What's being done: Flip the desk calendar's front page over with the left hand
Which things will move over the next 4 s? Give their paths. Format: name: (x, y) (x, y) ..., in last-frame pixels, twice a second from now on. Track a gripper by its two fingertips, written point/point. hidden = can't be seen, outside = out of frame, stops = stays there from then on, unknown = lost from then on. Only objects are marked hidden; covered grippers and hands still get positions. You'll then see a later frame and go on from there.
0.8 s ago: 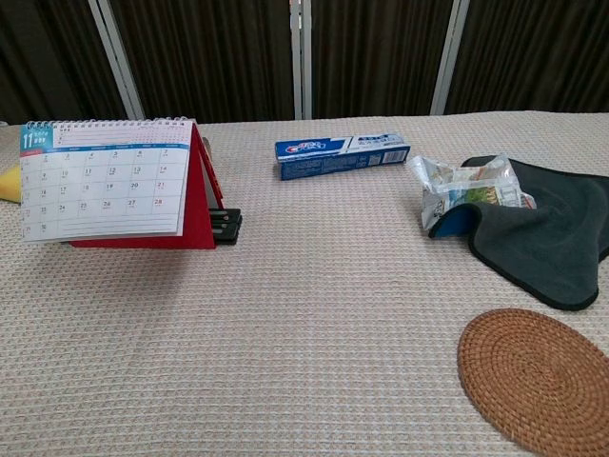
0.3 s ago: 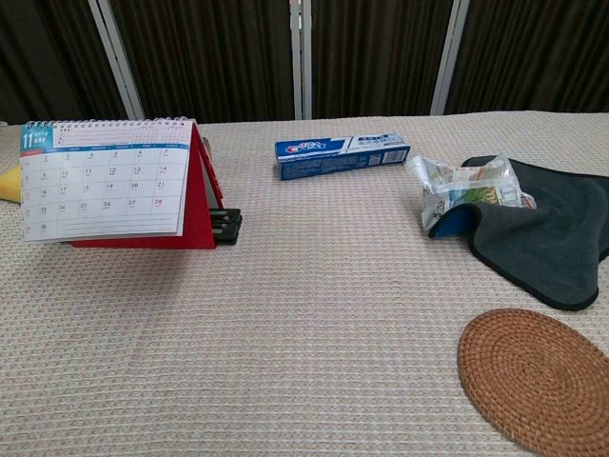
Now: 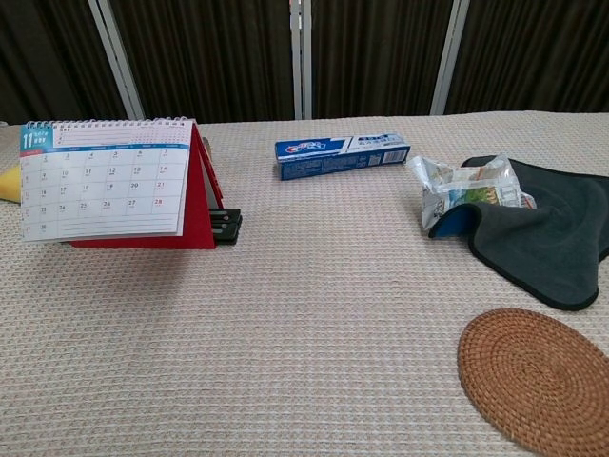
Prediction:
desk calendar's November page: (105, 181) (105, 181) (105, 181) (103, 166) (103, 118) (112, 67) (119, 79) (125, 105) (128, 120)
left gripper: outside outside (19, 228)/(0, 278) (53, 221)/(14, 265) (70, 192)/(27, 217) (53, 116)/(13, 149) (46, 100)/(11, 161) (46, 105)/(15, 190) (57, 118)/(22, 201)

